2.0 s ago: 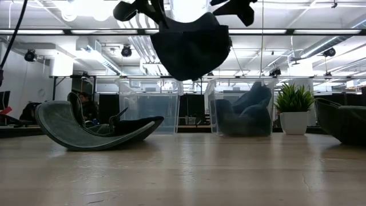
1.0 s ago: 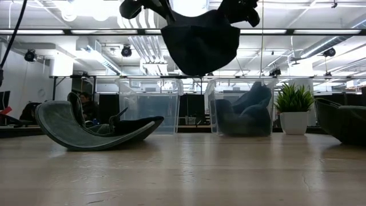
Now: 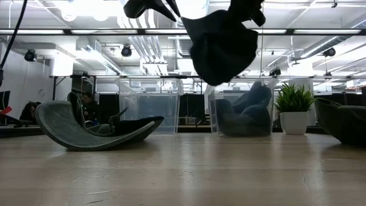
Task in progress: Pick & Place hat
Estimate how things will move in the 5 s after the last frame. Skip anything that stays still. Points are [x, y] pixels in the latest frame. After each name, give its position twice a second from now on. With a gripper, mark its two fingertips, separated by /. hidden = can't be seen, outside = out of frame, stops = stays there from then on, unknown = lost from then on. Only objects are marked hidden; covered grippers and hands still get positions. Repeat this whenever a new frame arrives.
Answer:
black cap: [222, 48] [228, 55] [236, 75] [242, 90] [243, 95] [243, 97] stops
robot's left gripper: [174, 18]/[176, 15] [138, 6]/[141, 3] [131, 10]/[133, 7] [119, 23]/[120, 19] [117, 27]/[117, 23] stops
robot's right gripper: [219, 28]/[219, 28] [234, 36]/[234, 36] [234, 61]/[234, 62] [236, 74]/[237, 74] [235, 90]/[235, 90] [235, 91]/[236, 92] [237, 86]/[244, 89] [235, 77]/[239, 79] [236, 94]/[237, 94] [232, 56]/[232, 57] [253, 16]/[254, 17]

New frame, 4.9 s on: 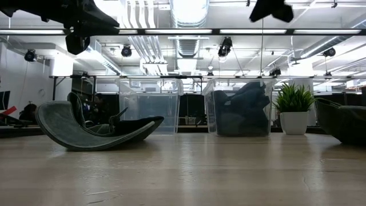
olive green cap: [352, 122] [352, 122] [352, 122] [352, 122] [352, 122] [351, 122] [344, 122] [328, 122] [296, 80] [244, 19] [207, 5]
robot's left gripper: [116, 25]/[117, 20] [117, 28]/[117, 23] [118, 33]/[119, 28] [118, 32]/[118, 28] [118, 31]/[118, 27] [118, 31]/[118, 27] [118, 31]/[118, 27] [118, 31]/[118, 27] [118, 31]/[118, 26] [121, 21]/[121, 15] outside
robot's right gripper: [248, 22]/[248, 23] [317, 30]/[318, 31] outside outside outside outside outside outside [342, 68]/[342, 68] [259, 14]/[259, 14] [224, 1]/[224, 1]

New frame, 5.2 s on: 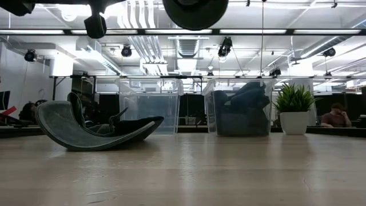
olive green cap: [196, 5] [188, 5] [179, 5] [177, 5] [178, 6] [178, 6] [174, 7] [160, 13] [154, 39] [156, 62] [160, 82]
robot's left gripper: outside outside outside [134, 9]/outside [148, 4]/outside [153, 11]/[157, 1] [154, 11]/[154, 11] [142, 16]/[142, 16] [135, 38]/[135, 38] [138, 59]/[138, 59] [141, 77]/[141, 77]
robot's right gripper: outside outside outside outside outside outside outside [204, 8]/[207, 10] stops

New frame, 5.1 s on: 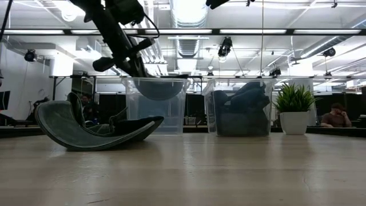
olive green cap: [160, 85] [160, 87] [161, 88] [162, 93] [162, 100] [161, 107] [161, 113] stops
robot's left gripper: [140, 77]/[141, 77] [141, 74]/[142, 73] [141, 74]/[143, 73] [141, 74]/[143, 72] [143, 73]/[145, 71] [140, 73]/[147, 69] [136, 59]/[143, 55] [99, 36]/[106, 29] [61, 50]/[74, 42] [56, 74]/[71, 68] [53, 96]/[69, 92]
robot's right gripper: [206, 7]/[209, 10] [206, 7]/[209, 10] [206, 8]/[209, 11] [206, 9]/[209, 11] [206, 9]/[209, 11] [206, 9]/[208, 11] [205, 8]/[209, 11] [219, 17]/[221, 19] [229, 14]/[231, 15] stops

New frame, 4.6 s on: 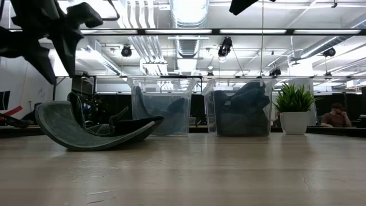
faded grey-green cap: [96, 126] [96, 126] [92, 128] [93, 130] [95, 129] [85, 105] [134, 3] [153, 20] [164, 64] [161, 92] [161, 92]
robot's left gripper: [56, 80]/[71, 74] [55, 101]/[72, 97] [52, 126]/[70, 124] [53, 132]/[72, 128] [62, 130]/[64, 129] [65, 83]/[65, 83] outside [136, 13]/[136, 13] [146, 58]/[146, 58] [143, 77]/[143, 77] [142, 78]/[143, 77]

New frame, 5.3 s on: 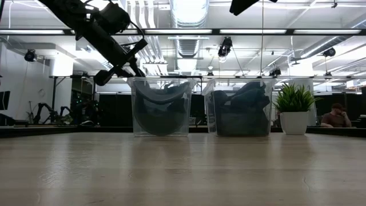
faded grey-green cap: [161, 93] [162, 98] [165, 92] [165, 95] [164, 100] [164, 104] stops
robot's left gripper: [142, 78]/[143, 77] [141, 80]/[147, 73] [145, 65]/[151, 57] [141, 60]/[148, 51] [140, 54]/[146, 46] [144, 77]/[152, 71] [145, 87]/[153, 81] [149, 46]/[155, 38] [125, 1]/outside outside [101, 20]/[94, 5]
robot's right gripper: [229, 15]/[231, 17] [228, 15]/[231, 17] [228, 15]/[231, 17] [228, 15]/[230, 17] [227, 14]/[230, 16] [227, 14]/[230, 16] [227, 15]/[230, 17] [229, 13]/[232, 15] [251, 7]/[253, 8] [262, 10]/[263, 13] [277, 37]/[277, 40]

